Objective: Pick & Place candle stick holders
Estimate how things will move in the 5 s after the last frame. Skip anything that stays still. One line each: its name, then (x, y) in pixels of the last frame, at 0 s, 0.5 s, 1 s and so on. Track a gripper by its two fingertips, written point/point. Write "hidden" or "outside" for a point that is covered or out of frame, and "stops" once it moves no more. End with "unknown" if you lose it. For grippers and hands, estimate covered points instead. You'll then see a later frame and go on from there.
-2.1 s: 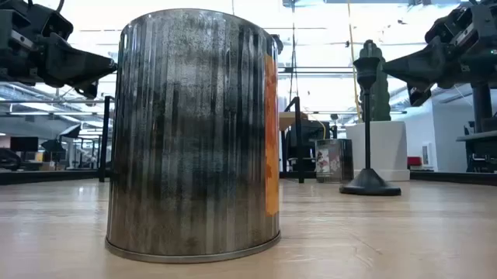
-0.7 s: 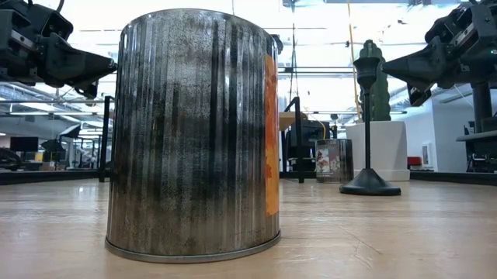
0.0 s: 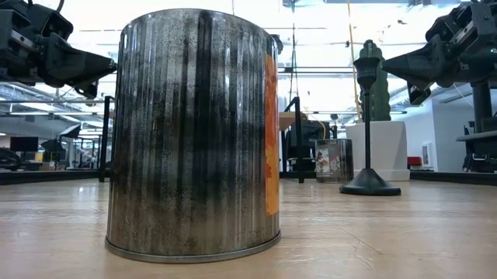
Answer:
robot's left gripper: (115, 68)/(110, 65) (116, 62)/(111, 59) outside outside (144, 19)/(145, 12) (182, 13)/(185, 7) (165, 46)/(170, 41) (156, 54)/(161, 51) (152, 68)/(157, 66) (147, 73)/(159, 68) (142, 83)/(158, 80)

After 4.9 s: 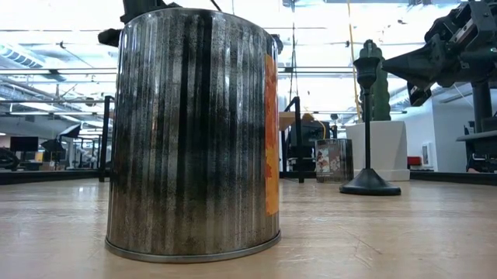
robot's left gripper: (143, 81)/(159, 77) (136, 87)/(152, 86) (137, 94)/(152, 93) (139, 100)/(149, 101) (147, 100)/(148, 100) (142, 87)/(142, 87) (180, 32)/(180, 31) outside outside (167, 15)/(167, 15) (164, 50)/(164, 50)

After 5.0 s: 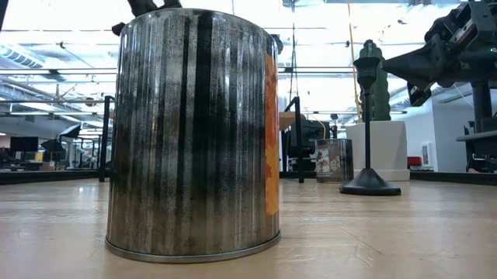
robot's left gripper: (164, 50)/(164, 50) (158, 54)/(158, 53) (157, 55)/(157, 55) (156, 58)/(157, 58) (157, 60)/(157, 60) (156, 61)/(158, 60) (156, 61)/(158, 60) (153, 61)/(160, 58) (150, 43)/(160, 37) outside outside

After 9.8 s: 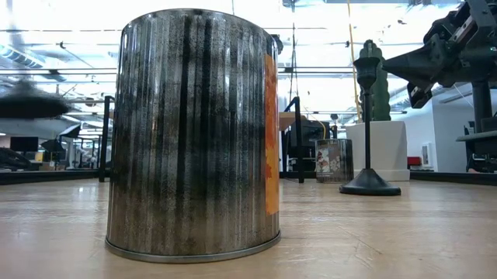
robot's left gripper: outside outside outside (184, 13)/(185, 12) (179, 21)/(180, 20) (174, 32)/(175, 31) (159, 28)/(160, 28) (158, 34)/(159, 34) (160, 26)/(161, 25) (162, 15)/(163, 14) (154, 39)/(155, 38)

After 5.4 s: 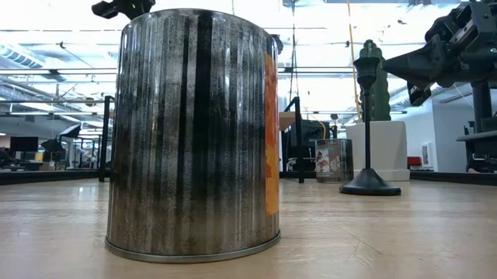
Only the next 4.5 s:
robot's left gripper: (149, 36)/(150, 36) (141, 43)/(143, 42) (137, 38)/(138, 38) (131, 49)/(132, 48) (129, 48)/(130, 48) (126, 50)/(130, 49) (125, 51)/(130, 49) (124, 51)/(129, 50) (126, 45)/(130, 43) (127, 45)/(132, 44)

